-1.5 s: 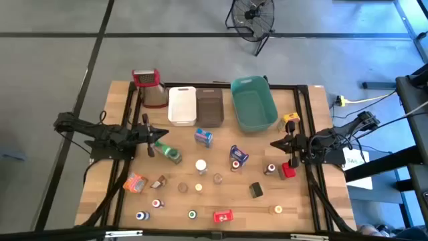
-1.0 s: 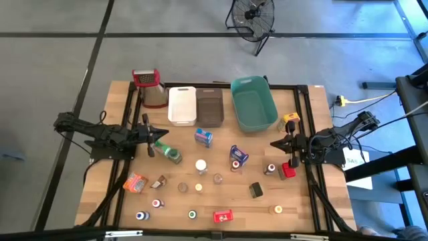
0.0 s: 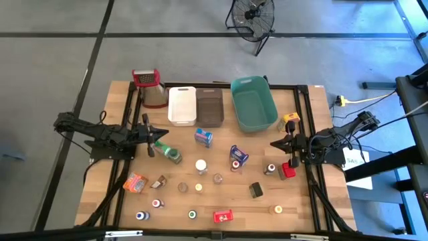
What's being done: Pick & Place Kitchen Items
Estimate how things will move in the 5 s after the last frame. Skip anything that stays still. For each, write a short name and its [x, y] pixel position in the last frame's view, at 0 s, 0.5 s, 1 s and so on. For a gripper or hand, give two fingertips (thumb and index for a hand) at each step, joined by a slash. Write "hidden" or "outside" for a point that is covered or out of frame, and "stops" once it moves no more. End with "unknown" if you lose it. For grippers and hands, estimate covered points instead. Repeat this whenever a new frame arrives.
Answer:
robot's right gripper: [270, 144]/[270, 144] [270, 144]/[270, 144] [270, 144]/[270, 144] [270, 144]/[270, 144] [270, 144]/[270, 144] [271, 144]/[271, 143] [271, 144]/[271, 143] [271, 150]/[270, 149] [273, 141]/[273, 133] [272, 132]/[275, 119] [285, 120]/[291, 108]

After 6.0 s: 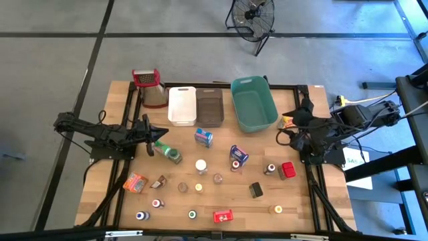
yellow box: [288, 123] [288, 123] [288, 123] [288, 123] [288, 123] [288, 123] [288, 123] [289, 121] [292, 117] [298, 98] [263, 84]
robot's right gripper: [278, 129]/[282, 115] [283, 125]/[290, 108] [295, 119]/[305, 104] [294, 123]/[299, 107] [290, 125]/[292, 109] [289, 126]/[290, 110] [288, 127]/[289, 113] [288, 123]/[288, 116] [292, 119]/[293, 115] [293, 97]/[295, 93] [258, 83]/[259, 78]

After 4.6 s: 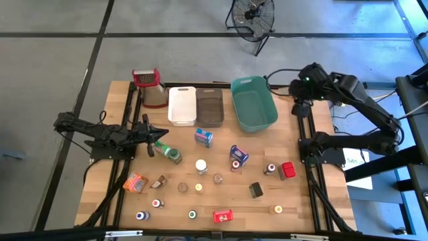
yellow box: [299, 96] [258, 83] [253, 87] [251, 91] stops
human hand: outside outside [284, 239]/[284, 230] [282, 237]/[280, 226] [280, 234]/[278, 221] [280, 233]/[278, 218] [281, 234]/[281, 218] [282, 236]/[284, 222] outside outside outside
robot's right gripper: [290, 95]/[291, 90] [256, 83]/[256, 78] [254, 90]/[254, 86] [252, 94]/[252, 89] [251, 95]/[251, 89] [251, 93]/[251, 83] [251, 91]/[251, 81] [255, 89]/[256, 78] [271, 111]/[271, 99] [277, 153]/[276, 141] [276, 168]/[274, 156]

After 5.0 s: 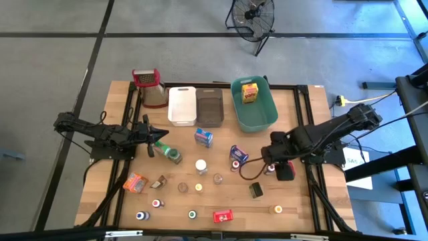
robot's right gripper: [275, 168]/[273, 156] [273, 173]/[270, 161] [273, 173]/[270, 162] [272, 173]/[270, 162] [273, 172]/[271, 161] [273, 173]/[271, 161] [271, 174]/[269, 163] [270, 172]/[268, 161] [270, 174]/[268, 163] stops

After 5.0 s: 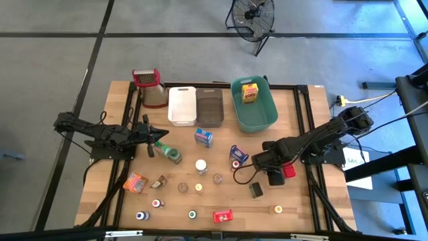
dark spice bottle with white cap: [269, 169] hidden hidden hidden [222, 107] [219, 113] [217, 117] [218, 118] stops
robot's right gripper: [269, 172]/[268, 165] [272, 170]/[271, 164] [266, 151]/[263, 144] [252, 123]/[249, 116] [226, 107]/[223, 100] [223, 113]/[220, 107] [219, 116]/[216, 111] [221, 117]/[218, 112] [222, 119]/[219, 114] stops

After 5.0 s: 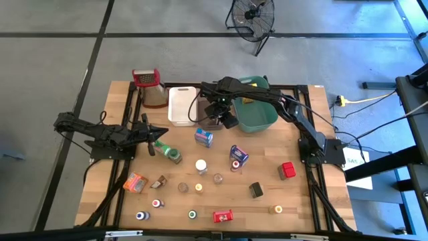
robot's right gripper: [222, 122]/[219, 117] [222, 122]/[219, 117] [221, 122]/[218, 116] [221, 123]/[218, 116] [222, 121]/[218, 113] [223, 119]/[219, 111] [225, 131]/[221, 122] [232, 165]/[227, 155] [237, 176]/[235, 164] stops

